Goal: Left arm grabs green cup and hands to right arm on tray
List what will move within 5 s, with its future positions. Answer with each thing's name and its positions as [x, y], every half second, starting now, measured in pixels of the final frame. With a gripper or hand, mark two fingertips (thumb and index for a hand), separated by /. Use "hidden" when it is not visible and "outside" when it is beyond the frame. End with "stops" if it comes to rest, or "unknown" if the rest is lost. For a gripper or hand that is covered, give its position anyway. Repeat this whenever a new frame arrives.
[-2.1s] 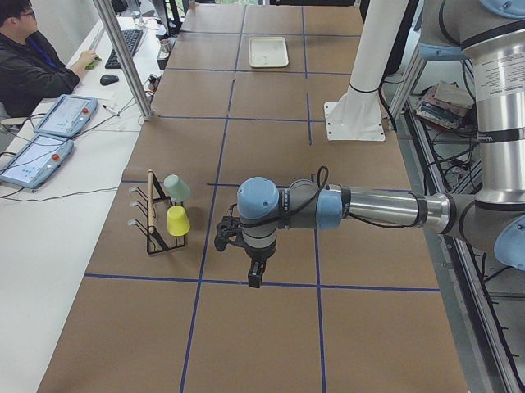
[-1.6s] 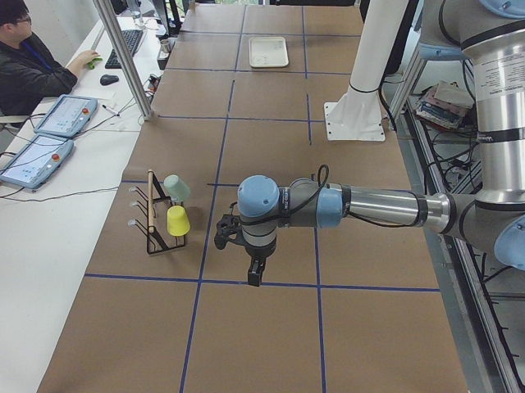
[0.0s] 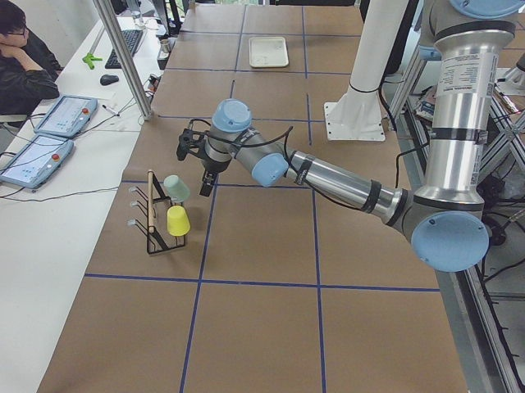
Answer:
robot's left gripper: [204, 194]/[210, 170] [197, 182]/[201, 160] [187, 174]/[191, 156] [173, 180]/[177, 162] [168, 188]/[172, 170] [167, 194]/[171, 177] [173, 194]/[177, 177] stops

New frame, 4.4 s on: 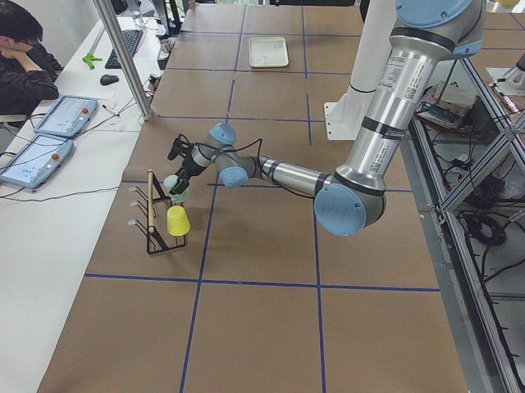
pale green cup: [176, 188] [176, 189] [175, 189] [171, 183] [170, 172] [175, 157] [188, 136] [212, 114] [231, 96] [242, 86] [253, 77]
person's hand: [14, 47]/[6, 40] [11, 48]/[4, 42] [9, 49]/[2, 44] [8, 46]/[2, 43] [12, 42]/[10, 37] [18, 39]/[22, 30] [19, 39]/[21, 31] [20, 37]/[22, 29] stops
robot's left gripper: [173, 193]/[178, 177] [172, 194]/[177, 178] [169, 193]/[173, 180] [164, 187]/[168, 176] [162, 176]/[167, 163] [167, 164]/[169, 149] [188, 146]/[185, 130] [213, 121]/[207, 106] [236, 102]/[230, 88] [253, 88]/[247, 74] [257, 84]/[251, 70]
robot's right gripper: [276, 8]/[275, 2] [276, 8]/[274, 2] [276, 8]/[274, 2] [276, 8]/[274, 2] [276, 8]/[274, 2] [271, 8]/[269, 1] [261, 15]/[260, 10] [253, 22]/[254, 24] [258, 29]/[258, 38] [272, 38]/[271, 53] [271, 45]/[271, 62]

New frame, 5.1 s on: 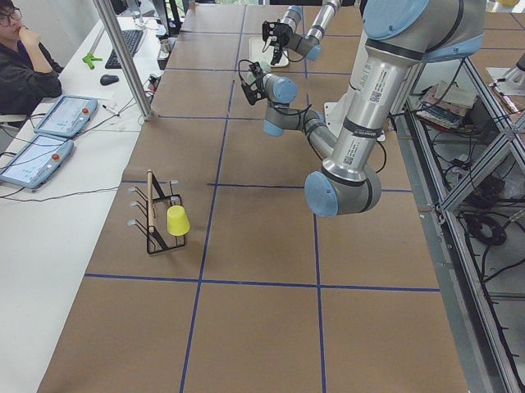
person's hand: [22, 35]/[23, 27] [22, 35]/[23, 27] [22, 35]/[23, 27] [22, 35]/[23, 27] [22, 35]/[23, 27] [22, 35]/[23, 27] [22, 35]/[23, 27] [22, 35]/[23, 27] [22, 35]/[23, 27] [35, 38]/[39, 34] [52, 41]/[59, 43]
robot's left gripper: [257, 83]/[251, 70] [258, 83]/[252, 69] [260, 82]/[254, 69] [263, 80]/[257, 67] [264, 79]/[259, 65] [264, 79]/[259, 66] [265, 80]/[258, 64] [263, 79]/[255, 60] stops
robot's right gripper: [271, 46]/[271, 63] [265, 48]/[267, 66] [262, 48]/[264, 66] [260, 49]/[262, 66] [260, 51]/[262, 66] [260, 56]/[261, 63] [260, 62]/[260, 63] stops

